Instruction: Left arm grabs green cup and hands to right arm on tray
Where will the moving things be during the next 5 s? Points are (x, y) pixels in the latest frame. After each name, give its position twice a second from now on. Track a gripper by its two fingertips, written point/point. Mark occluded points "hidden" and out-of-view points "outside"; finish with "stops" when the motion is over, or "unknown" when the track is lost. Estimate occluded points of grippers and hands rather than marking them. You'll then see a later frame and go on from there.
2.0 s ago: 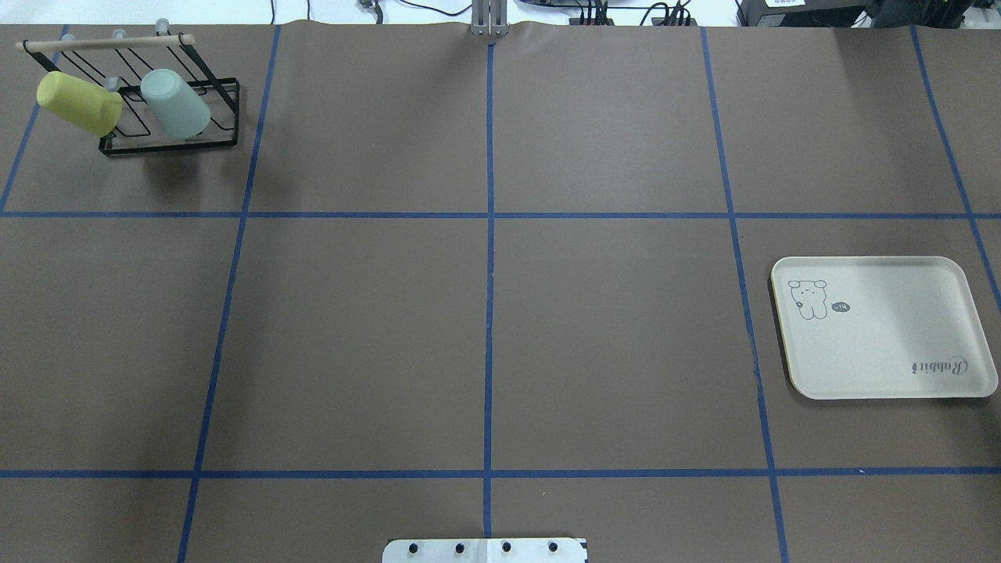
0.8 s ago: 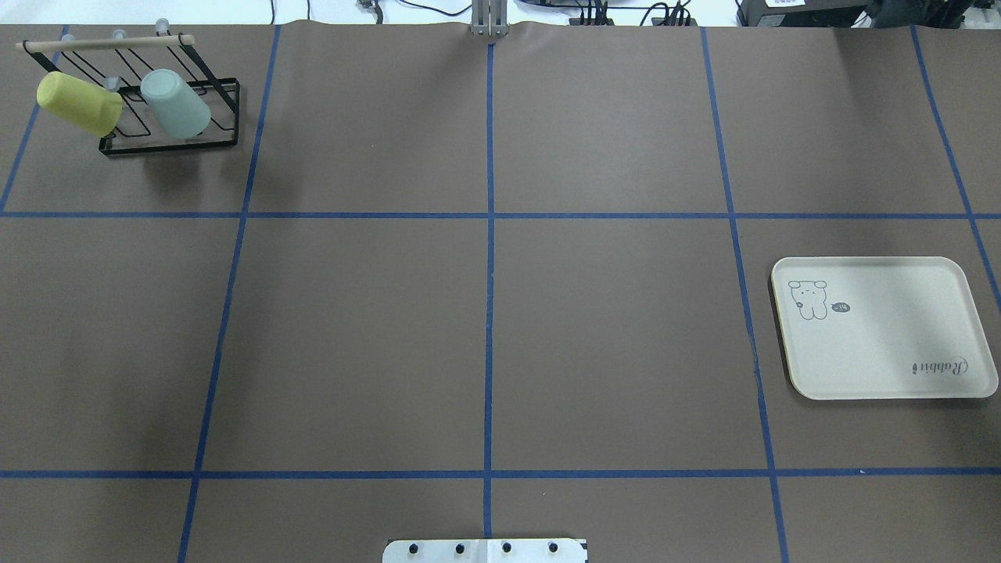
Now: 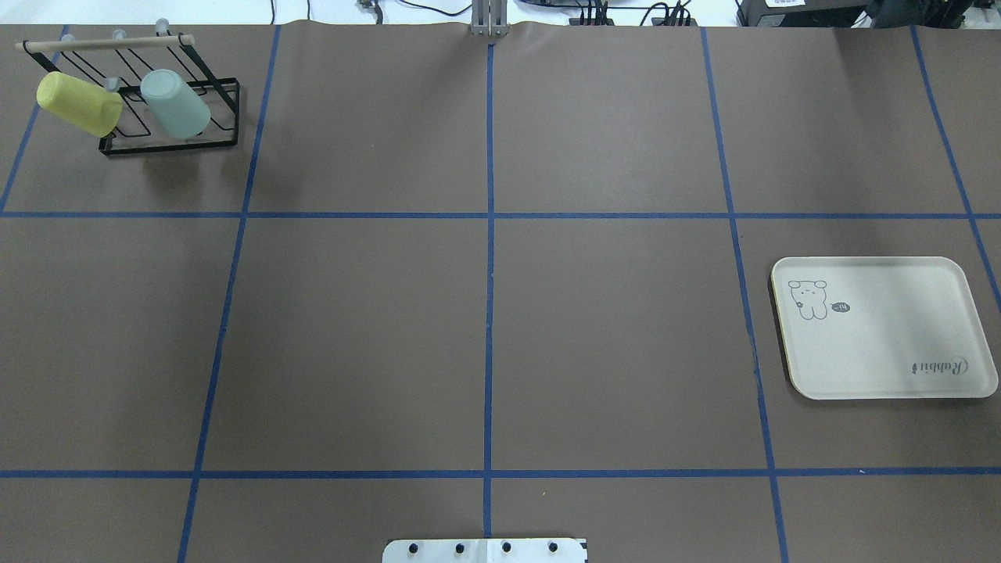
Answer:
pale green cup: (175, 103) (175, 103) (175, 103) (175, 103) (175, 103) (175, 101) (167, 86) (141, 50) (136, 36) (214, 59) (331, 90)
robot's left gripper: outside (10, 38)/(64, 57) (102, 58)/(158, 76) (133, 73)/(188, 91) (143, 83)/(197, 102) (149, 85)/(189, 99) (147, 68)/(185, 82) (108, 26)/(150, 40) (92, 11)/(142, 24) (208, 53)/(253, 54) (321, 86)/(365, 78)
robot's right gripper: outside (981, 124)/outside (977, 124)/outside (976, 124)/outside (976, 125)/outside (975, 124)/outside (975, 123)/outside (974, 122)/outside (968, 121)/outside (901, 108)/(957, 100) (822, 104)/(862, 113)

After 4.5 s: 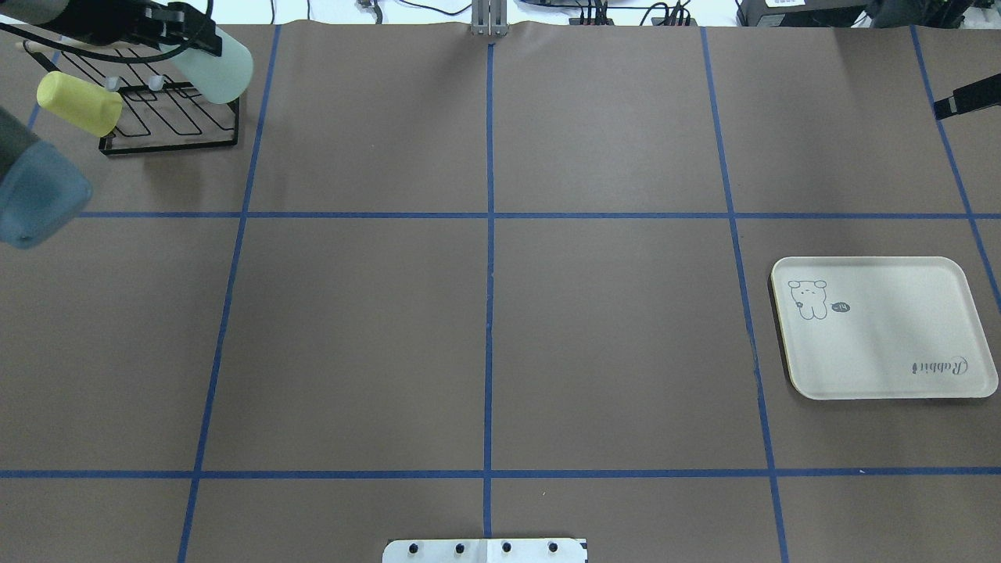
pale green cup: (208, 58) (325, 89) (442, 119) (507, 130) (524, 133) (535, 150) (532, 208) (535, 211) (535, 211) (537, 210) (545, 205)
robot's left gripper: (203, 51)/(248, 53) (314, 84)/(359, 76) (425, 126)/(466, 106) (464, 136)/(501, 103) (483, 142)/(521, 104) (489, 157)/(528, 120) (483, 211)/(524, 178) (484, 218)/(526, 183) (485, 217)/(527, 182) (486, 218)/(528, 182) (473, 221)/(532, 168)
robot's right gripper: (907, 108)/(964, 99) (823, 104)/(865, 112) (803, 97)/(822, 117) (742, 109)/(722, 136) (650, 154)/(601, 186) (623, 148)/(568, 186) (621, 140)/(565, 180) (620, 143)/(564, 182) (617, 143)/(559, 182) (608, 143)/(556, 179) (568, 162)/(550, 176)

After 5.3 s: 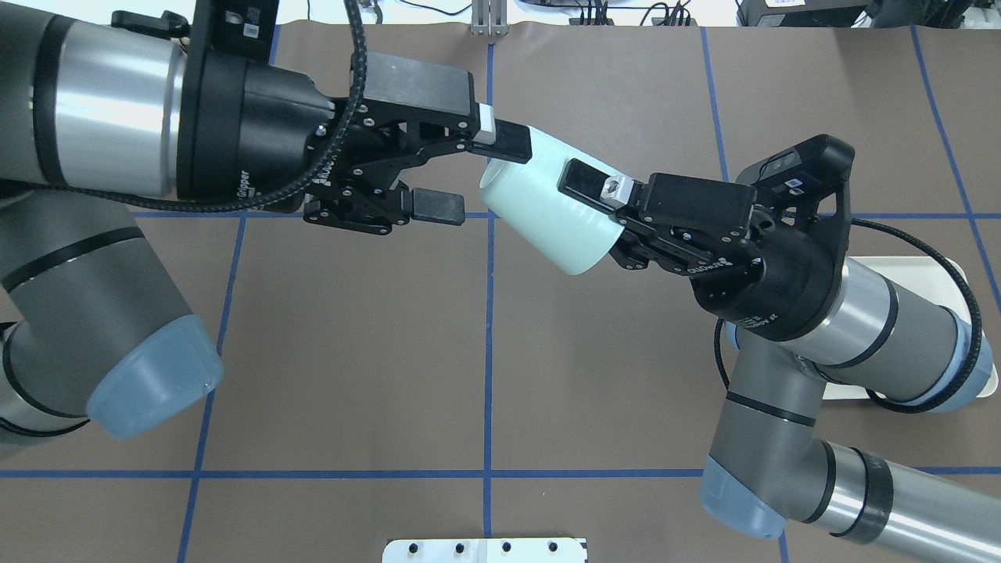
pale green cup: (554, 200) (558, 181) (565, 164) (656, 130) (772, 117) (854, 146) (930, 176) (962, 194) (965, 215) (967, 235) (951, 255)
robot's left gripper: (466, 209)/(526, 152) (450, 184)/(508, 122) (429, 191)/(483, 137) (385, 204)/(442, 169) (313, 192)/(380, 177) (203, 173)/(279, 182) (23, 154)/(102, 184) outside outside outside outside
robot's right gripper: (559, 170)/(557, 172) (570, 167)/(568, 169) (554, 132)/(555, 134) (645, 96)/(646, 98) (745, 92)/(747, 94) (811, 139)/(814, 139) (896, 176)/(899, 176) (937, 204)/(939, 204) (942, 212)/(945, 211) (944, 230)/(946, 230) (909, 272)/(911, 272)

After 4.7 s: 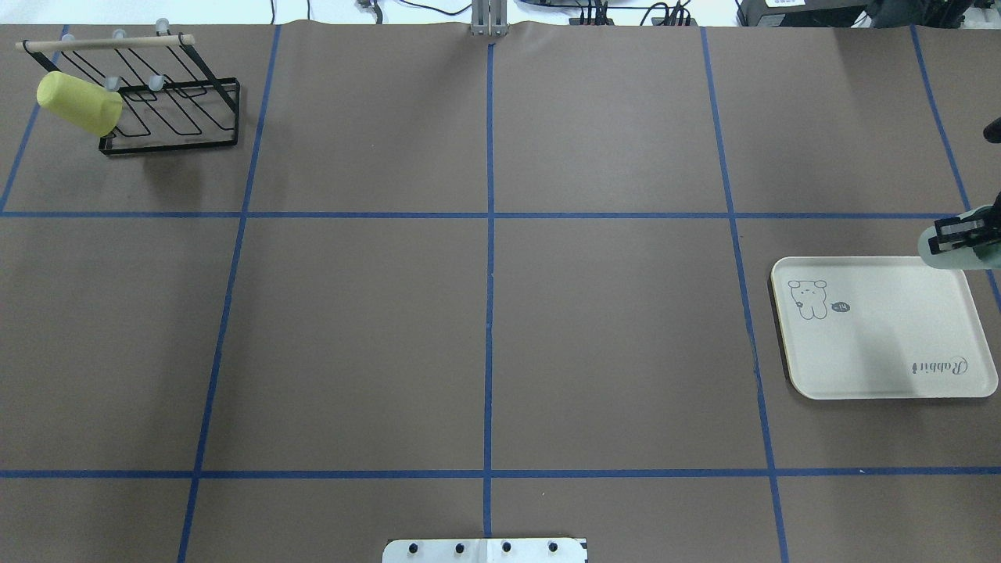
pale green cup: (968, 246) (934, 264) (899, 282) (876, 293) (881, 286) stops
robot's right gripper: (931, 248)/(934, 248) (886, 294)/(891, 293) (853, 314)/(882, 307) (844, 301)/(904, 288) (859, 250)/(923, 239) (981, 220)/outside outside outside stops

